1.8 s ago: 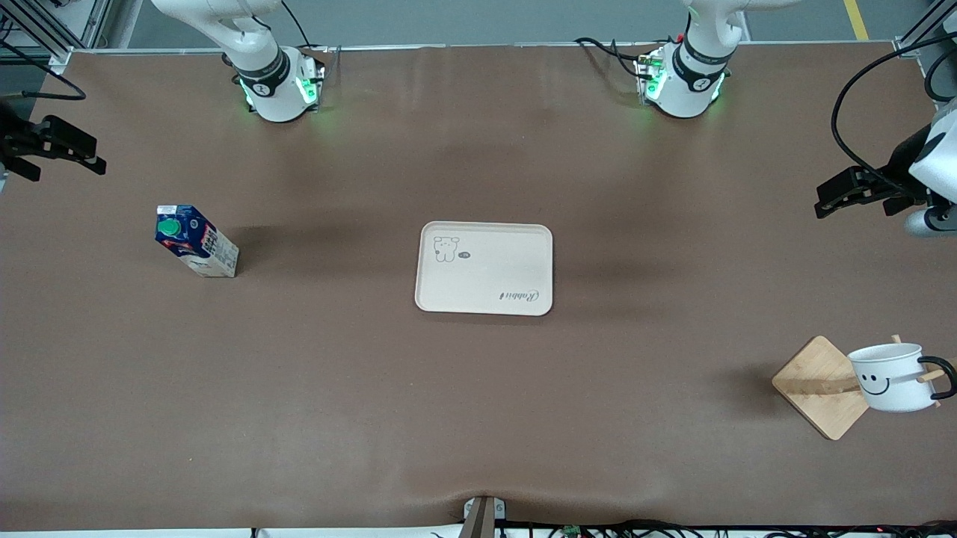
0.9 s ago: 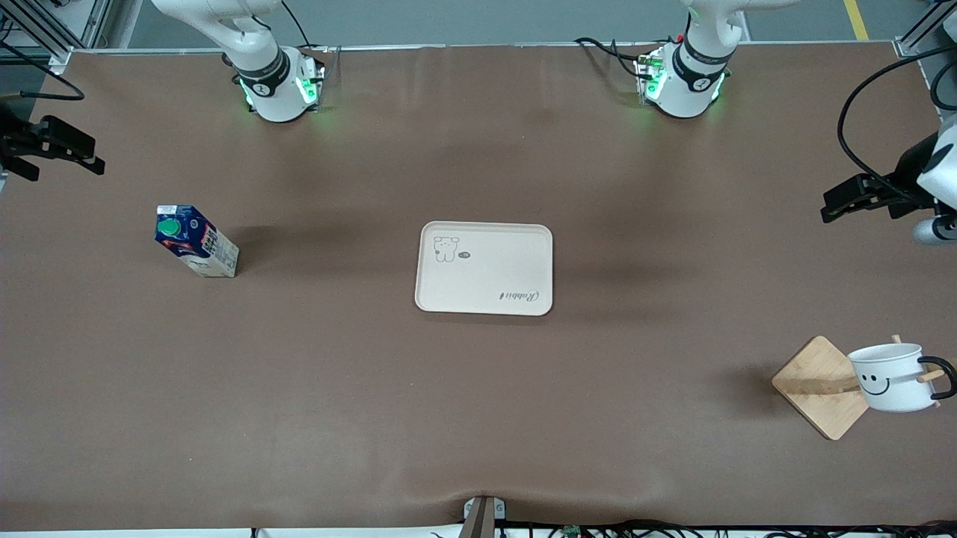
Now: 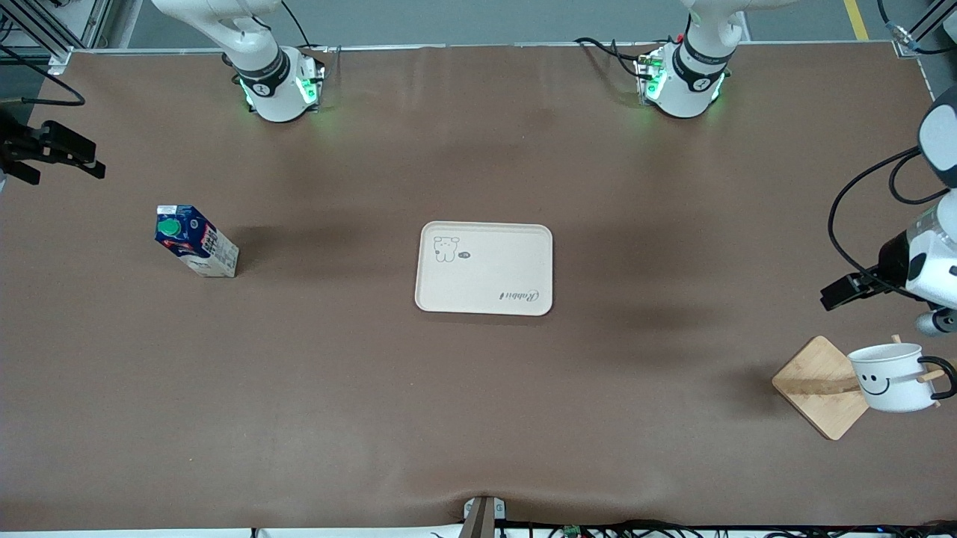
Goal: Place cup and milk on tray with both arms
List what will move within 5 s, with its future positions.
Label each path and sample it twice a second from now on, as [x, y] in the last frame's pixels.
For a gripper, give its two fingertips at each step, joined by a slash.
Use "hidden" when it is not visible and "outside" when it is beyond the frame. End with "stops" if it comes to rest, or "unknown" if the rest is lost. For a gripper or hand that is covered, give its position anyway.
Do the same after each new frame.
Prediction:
blue and white milk carton: [197, 242] [197, 242] [197, 242] [197, 242] [197, 242] [197, 242] [197, 242] [197, 242] [197, 240] [191, 234] [189, 223]
white smiley mug: [894, 377] [894, 377] [894, 377] [894, 377] [894, 377] [896, 379] [897, 383] [899, 388] [884, 381] [853, 366] [728, 327]
robot's left gripper: [827, 304]/[880, 288] [825, 328]/[875, 309] [823, 352]/[870, 334] [838, 371]/[888, 356] [830, 382]/[877, 369] [844, 383]/[859, 379] [852, 384]/[860, 383] [857, 389]/[863, 388] [836, 378]/[843, 378] [811, 361]/[818, 360] [689, 317]/[695, 317]
robot's right gripper: [41, 179]/[102, 173] [54, 194]/[113, 189] [67, 208]/[124, 202] [66, 208]/[123, 202] [73, 213]/[125, 211] [108, 230]/[156, 228] [130, 234]/[174, 233] [148, 227]/[189, 227] [164, 225]/[194, 225] [156, 217]/[186, 217] [143, 203]/[174, 201]

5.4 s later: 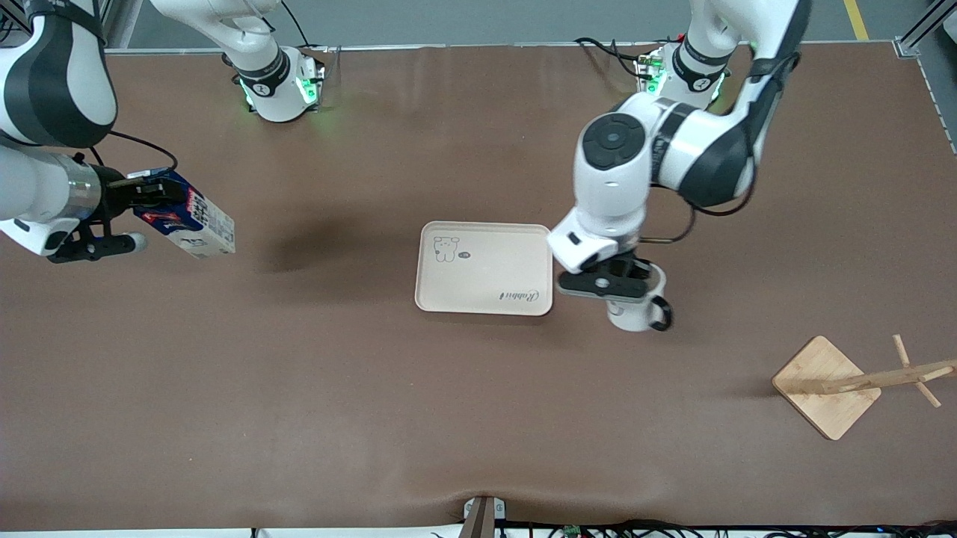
blue and white milk carton: [187, 215] [241, 224] [283, 222] [327, 221] [335, 223] [388, 225] [439, 227] [445, 231] stops
white smiley mug: [634, 299] [565, 260] [540, 249] [532, 248] stops
robot's left gripper: [600, 289]/[605, 289] [538, 248]/[542, 249] [516, 242]/[520, 242] [507, 238]/[511, 239] [496, 239]/[516, 244] [551, 264]/[596, 275] [660, 300]/[711, 304] [752, 309]/[808, 305] [807, 257]/[870, 252] [810, 216]/[874, 211] [812, 202]/[876, 196]
robot's right gripper: [149, 202]/[182, 196] [202, 209]/[237, 202] [247, 209]/[280, 203] [299, 206]/[334, 202] [303, 208]/[338, 205] [363, 205]/[396, 204] [421, 217]/[452, 217] [424, 222]/[454, 223] [432, 220]/[461, 221] [431, 224]/[474, 224] [405, 225]/[450, 227]

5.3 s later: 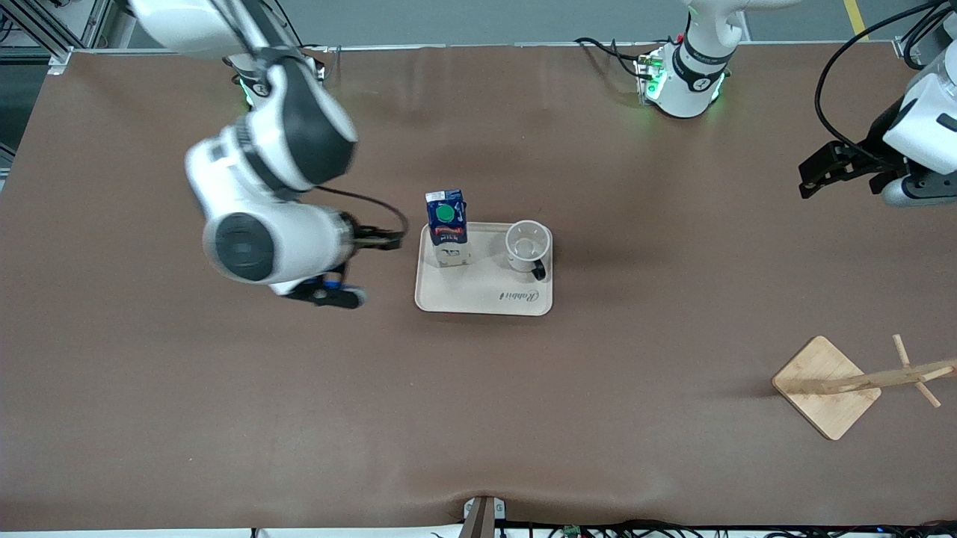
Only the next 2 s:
robot's left gripper: [803, 194]/[868, 190] [791, 184]/[856, 185] stops
robot's right gripper: [342, 228]/[391, 235] [163, 218]/[219, 230] [118, 191]/[175, 201] [67, 188]/[126, 194] [60, 192]/[118, 199]

